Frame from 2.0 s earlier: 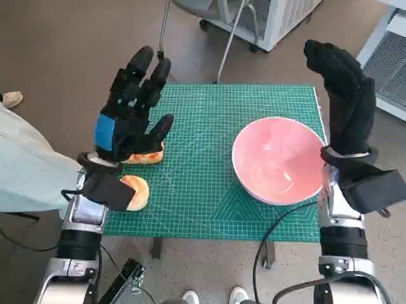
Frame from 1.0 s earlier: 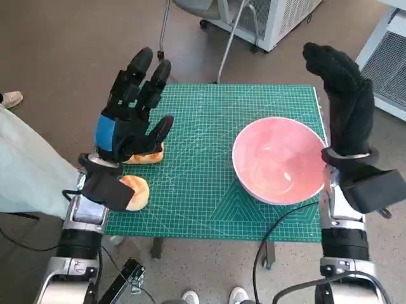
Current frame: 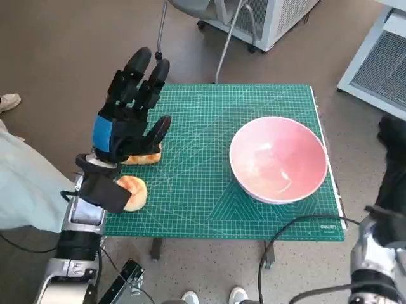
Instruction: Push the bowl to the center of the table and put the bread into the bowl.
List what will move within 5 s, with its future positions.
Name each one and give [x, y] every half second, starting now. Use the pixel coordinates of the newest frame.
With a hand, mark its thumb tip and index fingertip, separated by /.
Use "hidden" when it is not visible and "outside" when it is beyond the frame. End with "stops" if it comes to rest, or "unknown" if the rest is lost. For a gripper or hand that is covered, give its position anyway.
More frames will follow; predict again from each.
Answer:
pink bowl: [280, 161] [270, 160] [259, 158] [249, 157] [239, 154] [229, 151] [225, 149] stops
hand on the left: [168, 118]/[147, 49] [164, 120]/[143, 51] [160, 121]/[140, 53] [156, 123]/[136, 55] [153, 125]/[131, 58] [149, 127]/[125, 60] [142, 132]/[125, 64] [129, 140]/[119, 63] [125, 147]/[121, 72] [126, 151]/[129, 87] [127, 154]/[135, 100]
hand on the right: [405, 149]/[388, 118] [383, 141]/[360, 117] [359, 133]/[333, 115] [342, 124]/[313, 111] [335, 114]/[306, 103] [328, 104]/[300, 96] [351, 80]/[317, 62] [359, 66]/[303, 38] [339, 75]/[274, 48] [329, 83]/[267, 57] [329, 85]/[268, 58]

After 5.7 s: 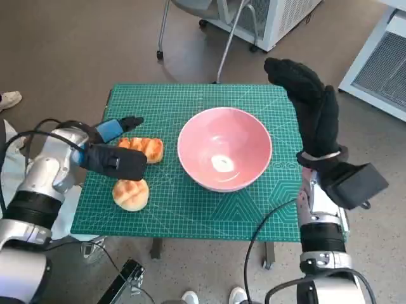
long striped bread: [141, 150] [141, 150] [141, 150] [153, 156] [153, 152] [154, 115] [161, 50] [210, 76] [235, 129] [229, 150] [222, 159]
hand on the left: [127, 158]/[142, 120] [131, 166]/[147, 132] [140, 168]/[154, 134] [145, 168]/[162, 145] [145, 164]/[164, 141] [144, 129]/[163, 100] [149, 68]/[173, 31] [193, 88]/[221, 57] [219, 136]/[250, 116] [217, 153]/[249, 131] [214, 152]/[248, 114]
hand on the right: [330, 88]/[269, 61] [331, 94]/[271, 66] [329, 102]/[270, 72] [332, 108]/[274, 77] [335, 107]/[276, 75] [336, 106]/[276, 74] [338, 105]/[276, 74] [340, 105]/[278, 74] [344, 107]/[282, 74] [349, 111]/[286, 77] [353, 112]/[290, 77]

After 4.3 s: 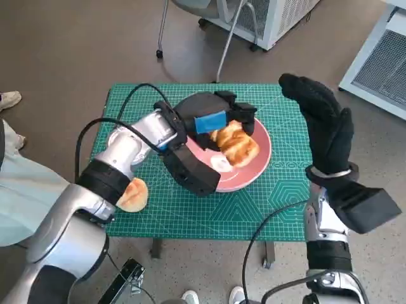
long striped bread: [235, 143] [221, 160] stops
round bread bun: [131, 193] [131, 193] [131, 193] [131, 193] [131, 193] [131, 193] [132, 193] [133, 193] [134, 192] [148, 170] [172, 133]
hand on the left: [219, 149]/[249, 131] [214, 159]/[247, 130] [214, 143]/[249, 90] [153, 151]/[191, 92] [105, 183]/[144, 133] [103, 204]/[143, 160] [112, 209]/[151, 173] [124, 215]/[160, 184] [131, 211]/[159, 194] [147, 188]/[172, 178] [172, 154]/[195, 144]
hand on the right: [346, 110]/[284, 77] [353, 113]/[291, 77] [353, 112]/[290, 77] [352, 109]/[288, 75] [349, 105]/[285, 72] [348, 101]/[283, 71] [350, 99]/[285, 68] [358, 99]/[290, 68] [361, 99]/[293, 68] stops

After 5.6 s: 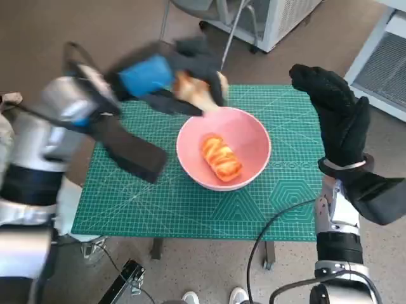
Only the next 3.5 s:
round bread bun: [200, 89] [233, 118] [229, 134] [232, 142] [236, 142] stops
hand on the left: [202, 113]/[222, 103] [233, 136]/[253, 129] [228, 151]/[258, 133] [232, 151]/[266, 121] [230, 136]/[255, 90] [206, 107]/[208, 45] [162, 88]/[132, 15] [166, 94]/[140, 23]
hand on the right: [363, 99]/[296, 67] [367, 98]/[297, 65] [372, 100]/[301, 65] [375, 100]/[303, 64] [378, 95]/[306, 60] [384, 83]/[310, 47] [386, 67]/[311, 31] [376, 64]/[305, 32]

